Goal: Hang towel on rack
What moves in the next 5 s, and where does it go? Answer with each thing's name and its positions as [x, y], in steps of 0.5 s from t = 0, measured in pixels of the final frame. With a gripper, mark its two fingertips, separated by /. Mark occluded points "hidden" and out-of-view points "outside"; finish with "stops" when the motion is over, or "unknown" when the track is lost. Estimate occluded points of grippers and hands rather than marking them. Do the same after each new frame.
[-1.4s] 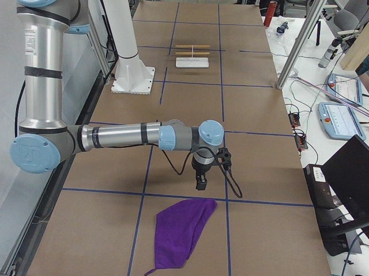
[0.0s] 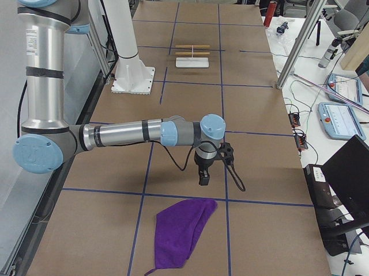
purple towel: [180, 231] [180, 231] [180, 231] [180, 231] [182, 230] [189, 224] [193, 175] [198, 118] [197, 89] [193, 79] [189, 70]
robot's left gripper: outside outside outside outside outside outside outside outside [220, 3]/[222, 2] [218, 22]/[219, 21] [208, 35]/[211, 33]
robot's right gripper: [198, 165]/[202, 183] [200, 177]/[208, 195] [202, 195]/[213, 210] [196, 204]/[205, 218] [194, 210]/[200, 220] [203, 205]/[203, 206] [206, 149]/[206, 150] [205, 93]/[206, 93] [196, 61]/[196, 61] [193, 54]/[193, 54] [191, 49]/[191, 49]

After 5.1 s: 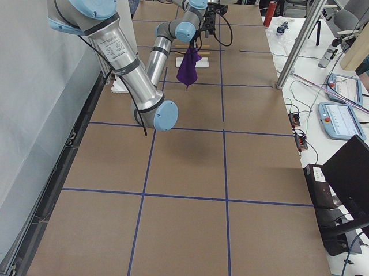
purple towel: [188, 67] [189, 65] [190, 63] [193, 65] [195, 69] [197, 73] [196, 66] [193, 57] stops
robot's left gripper: [206, 38]/[210, 35] [204, 47]/[209, 42] [200, 53]/[204, 48] [201, 53]/[203, 51] [201, 53]/[201, 52] [199, 48]/[199, 48] [196, 34]/[196, 34] [194, 22]/[194, 22] [195, 23]/[195, 22] [199, 22]/[200, 19] [209, 15]/[209, 15]
robot's right gripper: [191, 48]/[191, 48] [191, 44]/[191, 44] [192, 43]/[192, 43] [193, 42]/[193, 42] [193, 42]/[193, 43] [190, 45]/[193, 54] [191, 50]/[193, 64] [192, 52]/[194, 66] [192, 53]/[194, 67] [196, 62]/[197, 76] [206, 84]/[206, 98]

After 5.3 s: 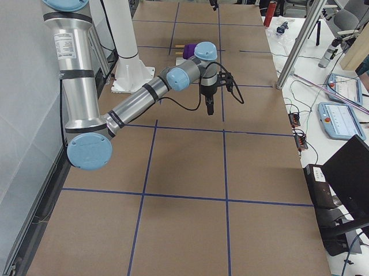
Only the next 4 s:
robot's left gripper: [217, 8]/[215, 10] outside/[217, 3] outside outside outside stops
robot's right gripper: [209, 100]/[211, 114] [205, 131]/[208, 147] [200, 151]/[204, 169] [198, 154]/[202, 172] [194, 157]/[197, 176] [185, 162]/[187, 181] stops

